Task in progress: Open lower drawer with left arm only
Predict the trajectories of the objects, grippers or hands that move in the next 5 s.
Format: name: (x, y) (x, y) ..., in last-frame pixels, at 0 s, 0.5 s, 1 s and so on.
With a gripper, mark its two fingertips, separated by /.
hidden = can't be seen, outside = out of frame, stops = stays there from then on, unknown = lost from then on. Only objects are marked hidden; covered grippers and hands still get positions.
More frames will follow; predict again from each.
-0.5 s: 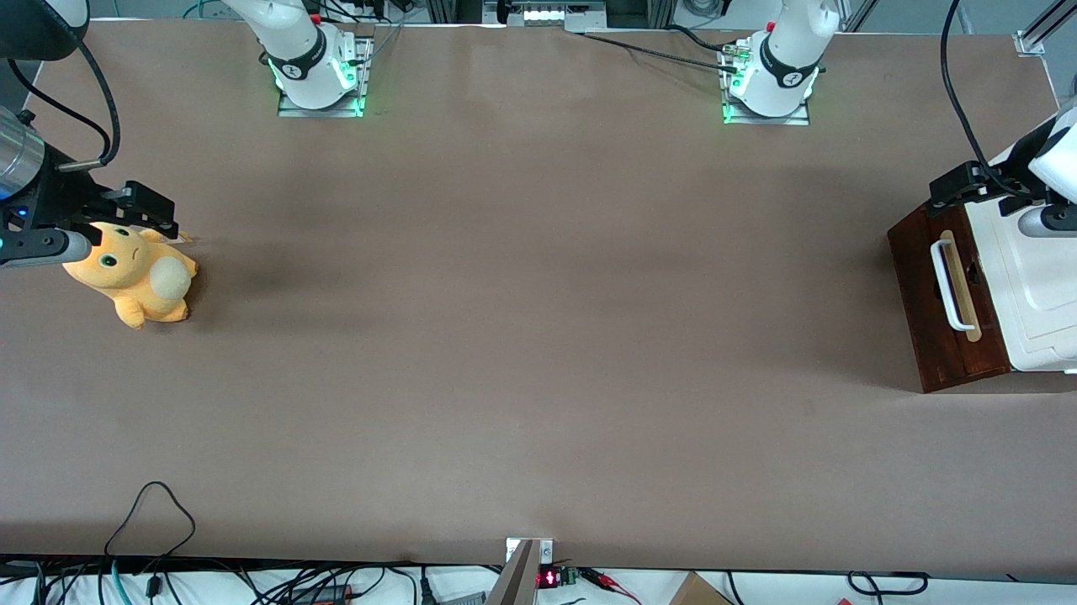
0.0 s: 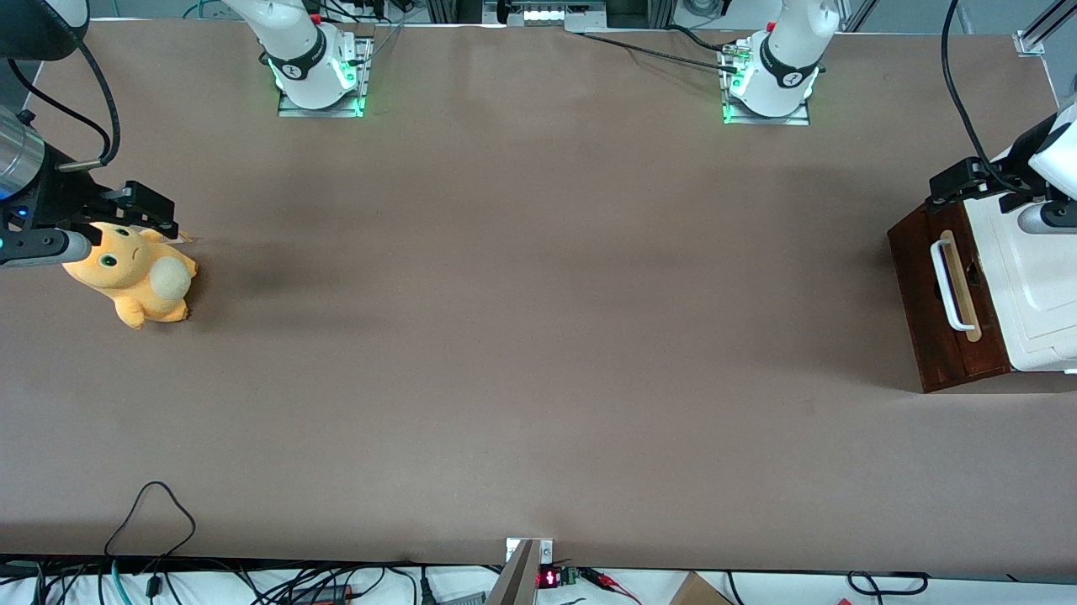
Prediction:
gripper: (929, 207)/(999, 207) (915, 196)/(982, 198) (915, 201)/(981, 204) (905, 217)/(985, 205) (900, 254)/(959, 235) (904, 265)/(945, 251) (925, 272)/(963, 261) (917, 279)/(951, 269) (921, 291)/(954, 280) (936, 290)/(965, 281) (945, 288)/(966, 281)

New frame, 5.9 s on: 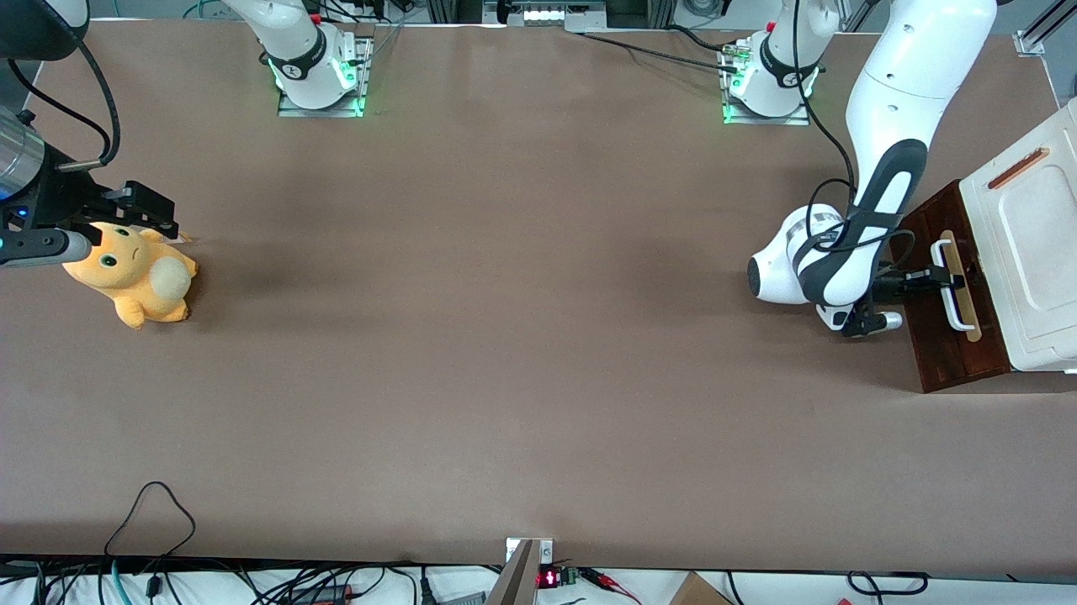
wooden drawer with white handle: (1005, 286) (1005, 286) (1005, 286) (1002, 286) (979, 287) (951, 287) (939, 287) stops
gripper: (952, 287)/(967, 282) (952, 287)/(966, 282) (956, 286)/(965, 283) (956, 286)/(964, 283) (934, 289)/(941, 286) (900, 291)/(906, 288) (890, 291)/(897, 288) (869, 298)/(898, 284) (844, 300)/(885, 283) (832, 280)/(896, 266) (883, 238)/(953, 236)

